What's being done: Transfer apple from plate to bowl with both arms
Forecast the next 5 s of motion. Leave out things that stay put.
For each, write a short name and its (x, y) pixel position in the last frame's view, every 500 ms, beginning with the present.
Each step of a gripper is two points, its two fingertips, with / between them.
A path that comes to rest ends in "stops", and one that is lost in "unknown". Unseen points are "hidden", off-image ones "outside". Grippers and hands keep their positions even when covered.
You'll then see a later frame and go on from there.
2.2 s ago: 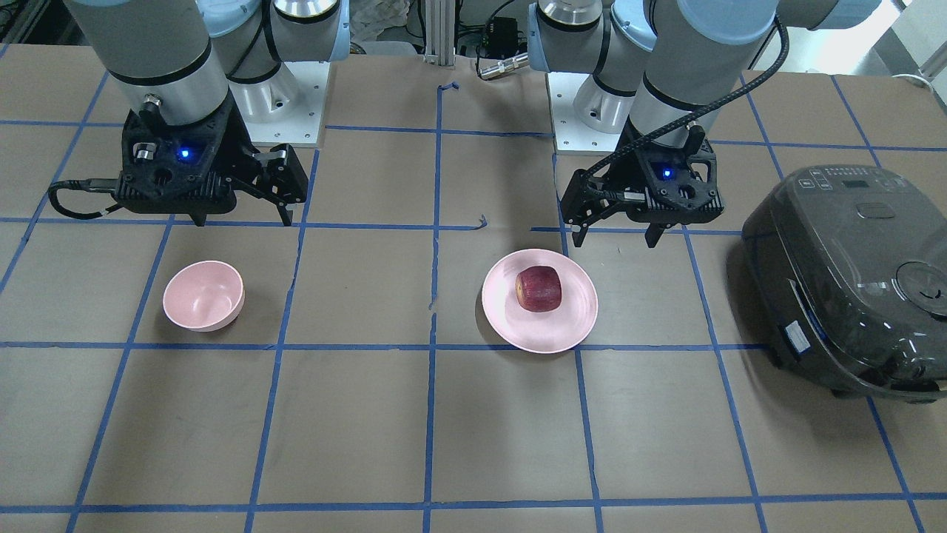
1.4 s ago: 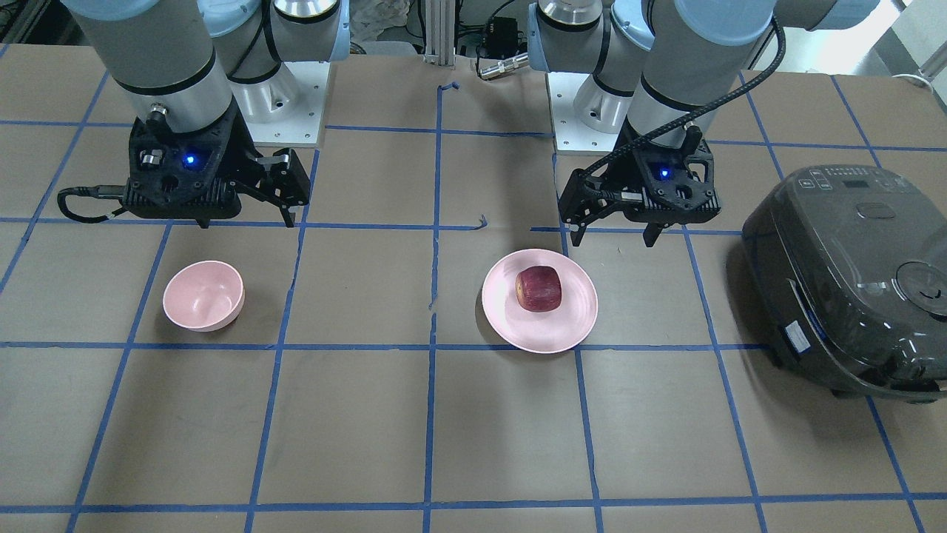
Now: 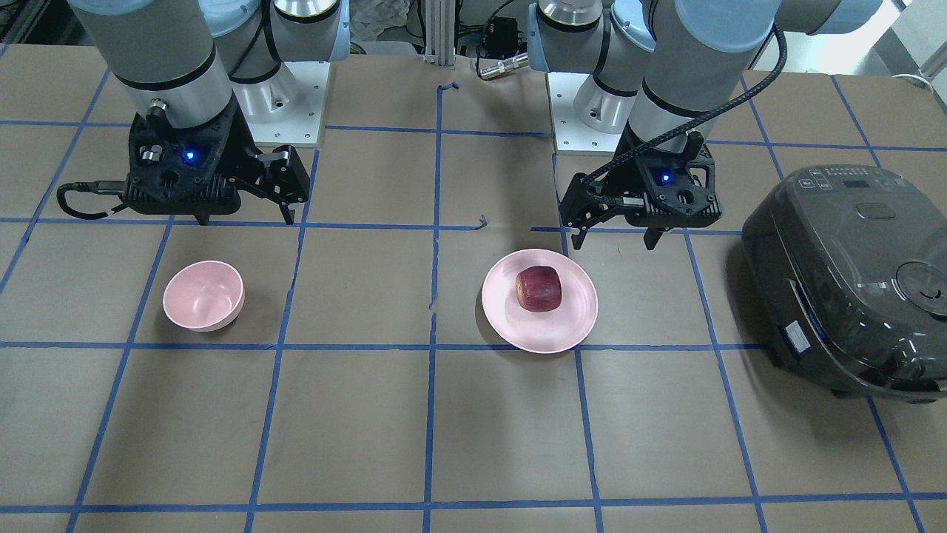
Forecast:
dark red apple: (539, 289) (539, 289) (539, 289) (539, 289) hidden hidden hidden (537, 292) (529, 301) (510, 309) (495, 316)
robot's left gripper: (644, 245)/(579, 245) (643, 248)/(578, 248) (602, 269)/(542, 273) (551, 298)/(498, 300) (549, 303)/(495, 302) (568, 296)/(517, 300) (560, 289)/(513, 301) (551, 293)/(516, 298) (543, 306)/(505, 308) (526, 315)/(486, 317) (512, 314)/(471, 317)
robot's right gripper: (287, 217)/(210, 217) (288, 216)/(211, 217) (288, 216)/(212, 217) (289, 217)/(213, 217) (285, 220)/(209, 221) (277, 242)/(209, 242) (283, 269)/(222, 269) (226, 279)/(169, 279) (200, 285)/(151, 287) (185, 290)/(167, 293) (181, 298)/(178, 298)

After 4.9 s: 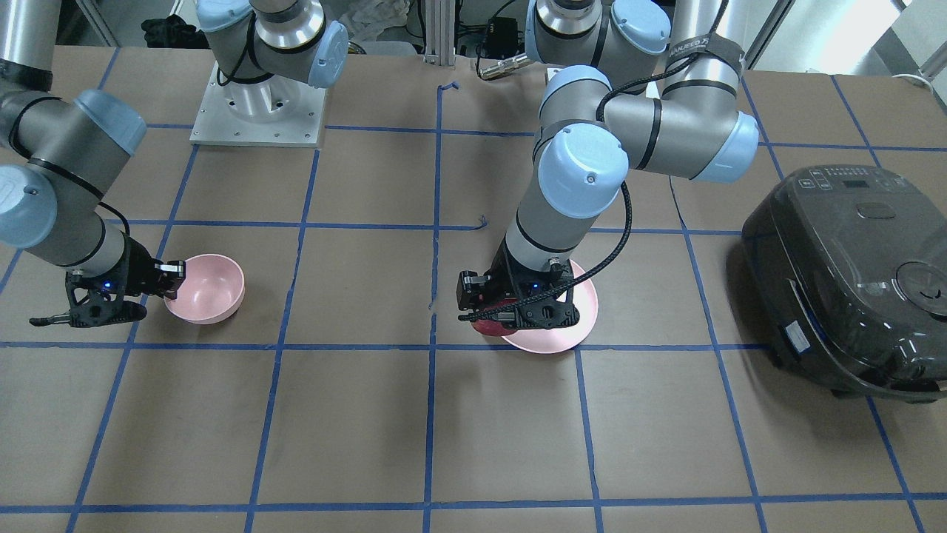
dark red apple: (496, 315) (493, 316) (490, 316) (487, 317) (483, 315) (478, 314) (474, 313) (436, 300) (393, 286) (356, 275) (355, 281)
small pink bowl: (204, 289) (253, 286) (302, 284) (351, 281) stops
robot's left gripper: (515, 314)/(475, 316) (508, 315)/(468, 319) (506, 316)/(465, 319) (505, 316)/(465, 319) (505, 315)/(464, 319) (504, 315)/(464, 319) (494, 312)/(454, 315) (444, 288)/(403, 290) (394, 264)/(353, 266) (375, 273)/(335, 275) (374, 284)/(331, 287)
robot's right gripper: (175, 294)/(173, 294) (236, 302)/(234, 303) (316, 284)/(314, 284) (325, 284)/(319, 285) (327, 291)/(285, 296) (300, 253)/(235, 258) (276, 187)/(199, 191) (261, 158)/(177, 162) (263, 162)/(180, 167) (256, 172)/(173, 172) (256, 175)/(173, 173)

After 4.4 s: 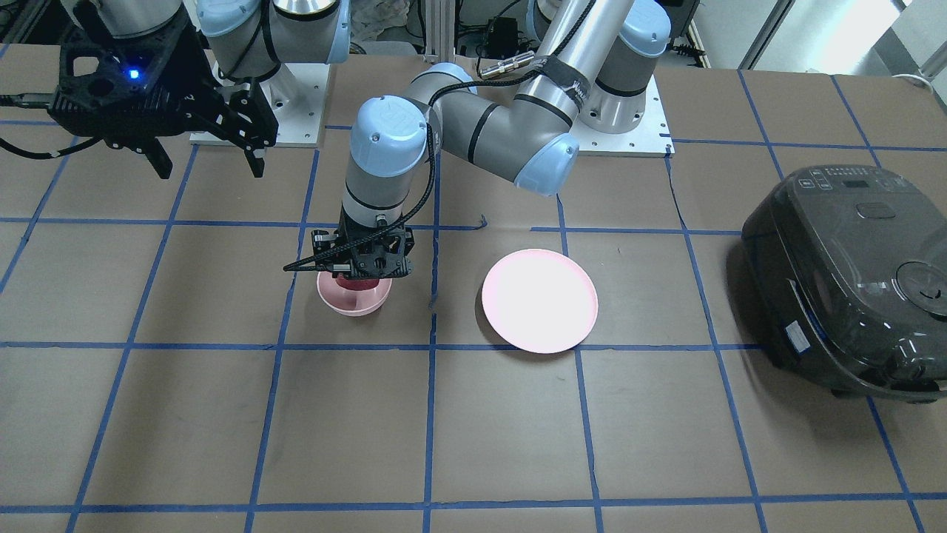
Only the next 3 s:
robot's left gripper: (376, 271)/(336, 274) (373, 283)/(332, 287) (384, 281)/(329, 282) (443, 273)/(384, 267) (549, 246)/(487, 239) (620, 222)/(551, 220) (662, 215)/(591, 216)

